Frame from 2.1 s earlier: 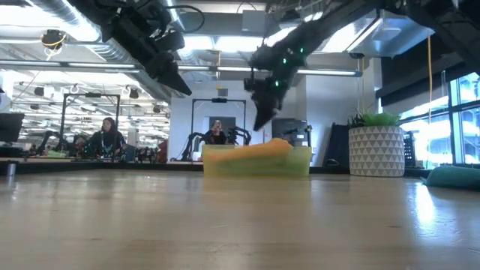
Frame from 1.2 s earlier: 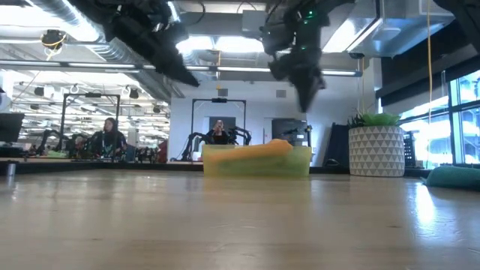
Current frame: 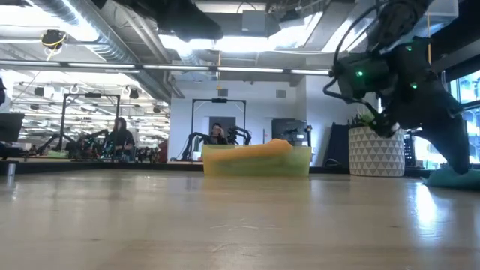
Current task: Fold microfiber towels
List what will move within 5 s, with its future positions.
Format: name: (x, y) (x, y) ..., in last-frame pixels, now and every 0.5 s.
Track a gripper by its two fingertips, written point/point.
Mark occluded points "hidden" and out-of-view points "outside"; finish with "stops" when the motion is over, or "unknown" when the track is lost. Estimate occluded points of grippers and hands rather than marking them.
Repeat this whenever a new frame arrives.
teal microfiber towel: (459, 178) (433, 177) (347, 158) (313, 161) (303, 166) (302, 165) (305, 165) (303, 168) (283, 181) (279, 185) (278, 185)
robot's left gripper: (222, 36)/(219, 32) (216, 26)/(214, 20) (181, 51)/(176, 49) (175, 41)/(165, 33) (182, 137)/(170, 134) (170, 170)/(155, 166) (171, 176)/(163, 176) (155, 130)/(155, 130) (93, 167)/(93, 167) (83, 196)/(83, 196) (86, 196)/(86, 196)
robot's right gripper: (467, 172)/(469, 170) (436, 176)/(436, 177) (317, 79)/(316, 80) (299, 109)/(299, 109) (267, 122)/(267, 123) (265, 119)/(265, 120) (265, 119)/(265, 120) (280, 126)/(278, 129) (423, 170)/(406, 185) (255, 157)/(252, 159) (241, 170)/(238, 170)

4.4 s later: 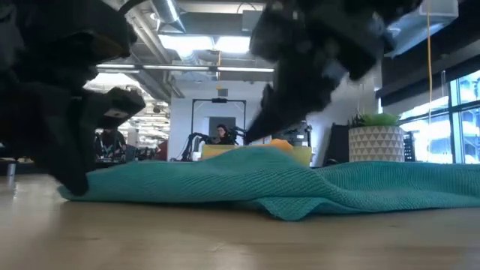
robot's left gripper: (87, 191)/(87, 191) (86, 196)/(86, 196) (87, 195)/(87, 195) (83, 202)/(83, 202) (79, 202)/(79, 202) (72, 202)/(72, 202) stops
robot's right gripper: (249, 135)/(247, 138) (244, 172)/(241, 172) (241, 178)/(237, 178) (243, 185)/(241, 185) (242, 183)/(240, 183) (245, 175)/(241, 175) (243, 173)/(240, 173) (239, 170)/(237, 170) (240, 172)/(238, 172) (239, 184)/(237, 183) (233, 173)/(233, 173)

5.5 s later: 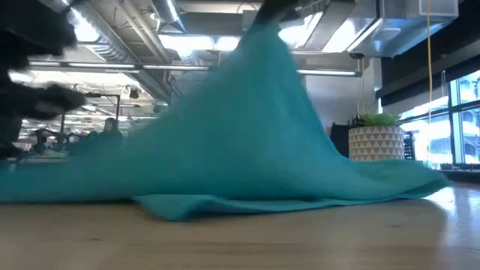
teal microfiber towel: (229, 146) (184, 105) (203, 146) (254, 178) (268, 186) (279, 186) (291, 186) (304, 186) (304, 186) (304, 186) (300, 183)
robot's left gripper: outside outside (42, 14)/(42, 14) (89, 109)/(89, 109) (136, 105)/(136, 105) (139, 123)/(139, 123) (137, 125)/(137, 125) (147, 155)/(139, 163) (164, 173)/(153, 184) (165, 186)/(161, 190) (157, 175)/(157, 175)
robot's right gripper: (257, 30)/(257, 30) outside outside (303, 124)/(303, 124) (303, 140)/(303, 140) (321, 125)/(321, 125) (371, 116)/(371, 116) (356, 115)/(355, 114) stops

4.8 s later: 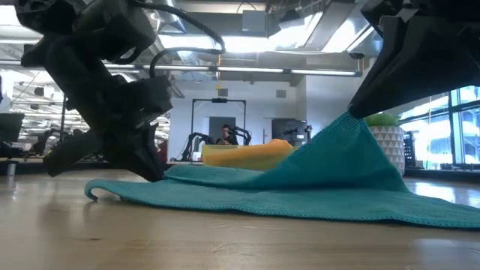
teal microfiber towel: (304, 186) (294, 178) (285, 171) (277, 168) (276, 184) (277, 195) stops
robot's left gripper: (160, 184)/(160, 184) (162, 157)/(162, 157) (131, 137)/(131, 137) (103, 124)/(103, 124) (75, 178)/(75, 178) (88, 172)/(71, 179) (141, 77)/(132, 79) (171, 96)/(164, 93) (177, 145)/(164, 136) (169, 194)/(155, 183) (164, 201)/(157, 197)
robot's right gripper: (355, 114)/(355, 114) (355, 112)/(355, 112) (425, 114)/(425, 114) (469, 137)/(469, 137) (478, 147)/(478, 147) outside/(455, 141) (423, 173)/(411, 159) (381, 126)/(375, 136) (362, 152)/(356, 173) (376, 171)/(365, 187) (371, 175)/(361, 191)

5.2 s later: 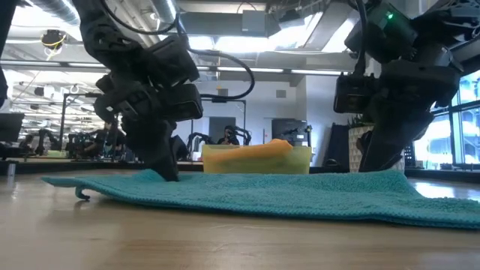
teal microfiber towel: (277, 195) (240, 192) (231, 191) (200, 187) (188, 186) (170, 186) (144, 189) (137, 186) (135, 181) (137, 168) (155, 150)
robot's left gripper: (160, 201)/(158, 200) (135, 198)/(135, 198) (133, 197)/(133, 197) (99, 196)/(99, 196) (98, 195)/(98, 195) (81, 192)/(81, 192) (79, 172)/(79, 172) (70, 172)/(70, 172) (89, 159)/(89, 158) (64, 172)/(64, 172) (37, 152)/(32, 151)
robot's right gripper: (372, 174)/(361, 189) (344, 165)/(338, 171) (332, 163)/(324, 168) (301, 191)/(302, 187) (280, 173)/(284, 167) (238, 93)/(234, 100) (199, 212)/(188, 169) (235, 215)/(207, 156) (169, 218)/(159, 170) (159, 201)/(155, 181) (173, 138)/(173, 137)

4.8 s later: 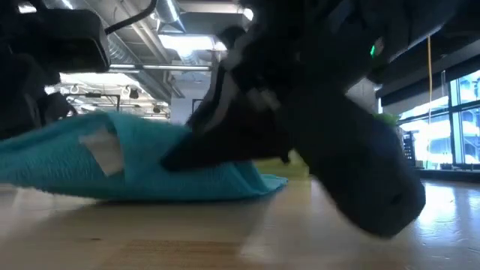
teal microfiber towel: (139, 160) (180, 135) (200, 140) (235, 167) (247, 173) (252, 175) (252, 175) (249, 175) (243, 170) (236, 148) (231, 109)
robot's left gripper: (44, 177)/(43, 176) (61, 113)/(55, 113) (103, 117)/(100, 118) (123, 120)/(118, 122) (126, 119)/(120, 122) (125, 118)/(120, 120) (126, 116)/(121, 118) (123, 116)/(117, 118) (105, 119)/(98, 121) (74, 118)/(65, 121) (74, 118)/(64, 120)
robot's right gripper: (167, 170)/(167, 167) (201, 124)/(202, 123) (207, 128)/(207, 129) (244, 155)/(244, 155) (252, 167)/(253, 167) (249, 156)/(255, 158) (251, 120)/(252, 124) (258, 189)/(254, 172) (244, 205)/(243, 200) (232, 139)/(232, 139) (233, 84)/(233, 84)

